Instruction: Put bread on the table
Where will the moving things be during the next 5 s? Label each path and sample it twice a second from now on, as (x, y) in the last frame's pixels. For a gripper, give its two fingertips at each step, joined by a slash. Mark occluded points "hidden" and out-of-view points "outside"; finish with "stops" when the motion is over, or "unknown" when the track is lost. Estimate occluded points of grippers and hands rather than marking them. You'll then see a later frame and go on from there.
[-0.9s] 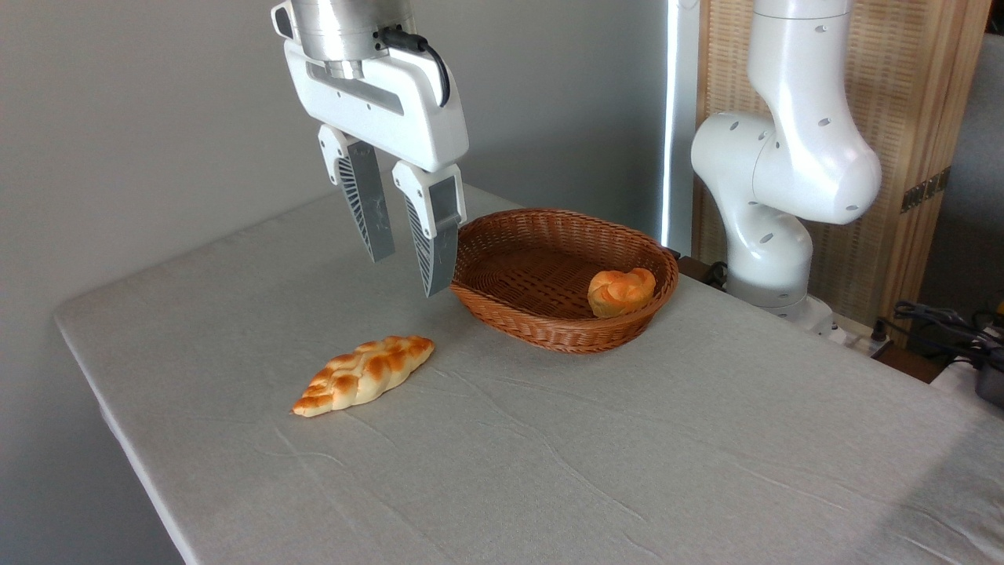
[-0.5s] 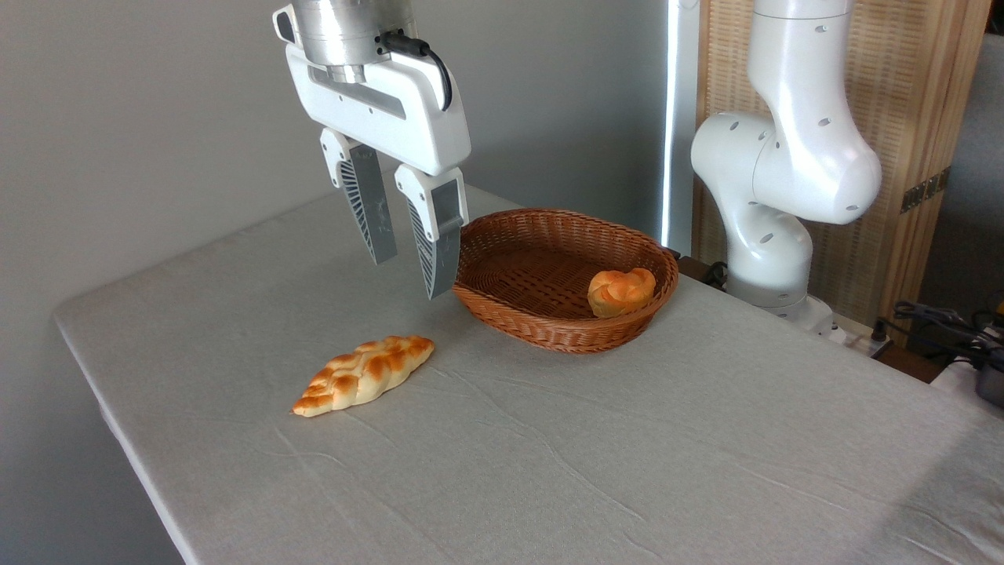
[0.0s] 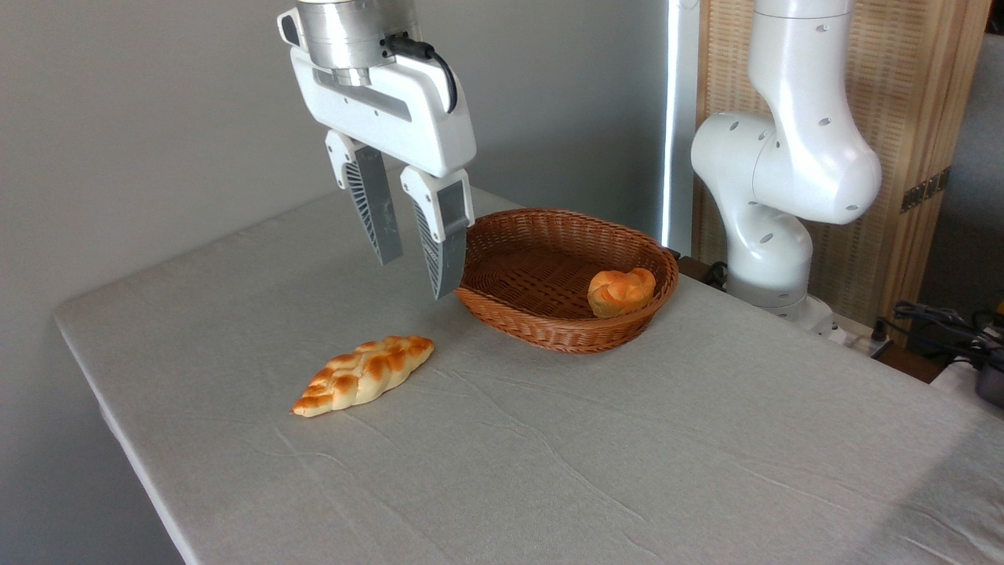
round orange bread roll: (621, 293) (621, 293) (621, 293) (622, 293) (622, 289) (597, 278) (497, 334) (461, 427) stops
robot gripper: (391, 262)/(442, 297) (522, 220)/(574, 243) (569, 261)/(608, 290) (600, 288)/(626, 317) (605, 291)/(616, 304) (577, 278)/(590, 292) (475, 331)/(491, 345) (435, 432)/(458, 450) (398, 352)/(435, 391) (372, 296)/(421, 334) (356, 262)/(413, 300)

